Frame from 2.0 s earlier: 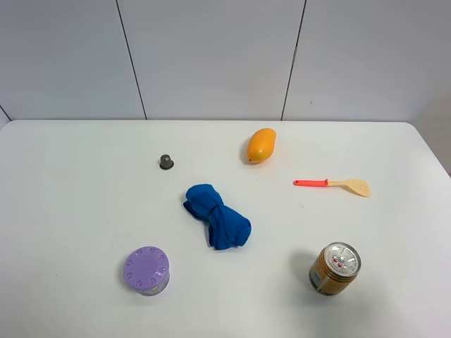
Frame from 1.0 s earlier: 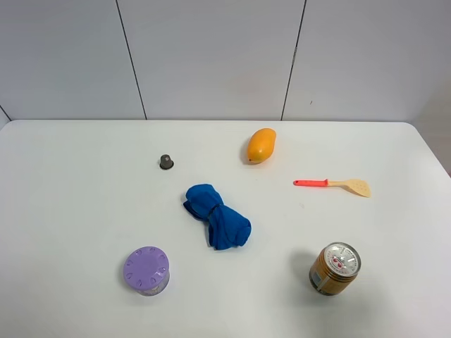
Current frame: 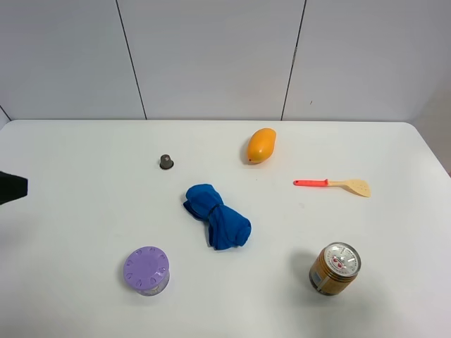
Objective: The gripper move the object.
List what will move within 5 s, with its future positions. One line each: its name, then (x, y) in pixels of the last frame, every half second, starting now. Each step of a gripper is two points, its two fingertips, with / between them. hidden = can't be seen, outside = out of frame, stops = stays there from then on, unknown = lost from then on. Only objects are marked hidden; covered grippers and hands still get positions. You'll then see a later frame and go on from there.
black robot gripper: (27, 187)/(0, 180) (54, 171)/(30, 164) (93, 163)/(70, 153) (162, 216)/(123, 170) (171, 246)/(134, 195) (172, 272)/(137, 224) (167, 287)/(135, 244) (166, 290)/(134, 250) (167, 292)/(134, 253) (169, 292)/(135, 256) (164, 294)/(137, 258)

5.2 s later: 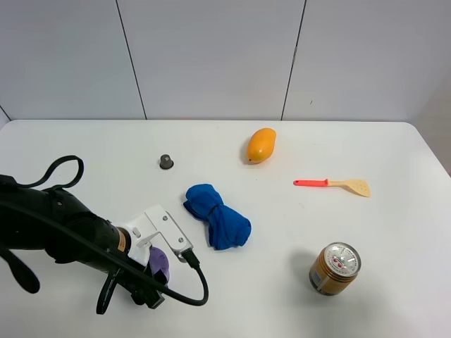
round container with purple lid: (147, 271) (147, 271) (145, 258) (170, 199) (201, 158) (230, 150) (247, 161) (253, 180) (258, 189) (262, 191) (262, 192)
black robot gripper: (162, 295)/(137, 259) (162, 295)/(137, 259) (163, 279)/(136, 244) (186, 219)/(158, 186) (220, 174)/(187, 147) (249, 164)/(216, 141) (265, 174)/(234, 152) (269, 192)/(240, 171) (273, 201)/(245, 180) (277, 204)/(249, 183) (283, 197)/(244, 169)

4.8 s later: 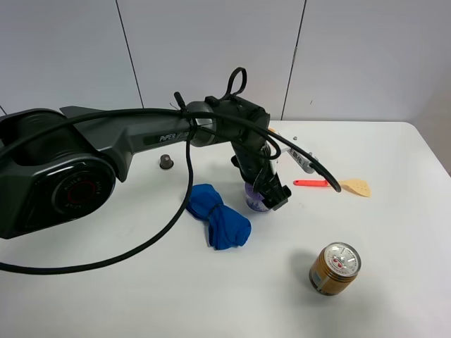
black robot gripper: (281, 206)/(243, 178) (284, 182)/(244, 153) (231, 94)/(194, 69) (88, 37)/(51, 8) outside outside outside outside outside outside outside

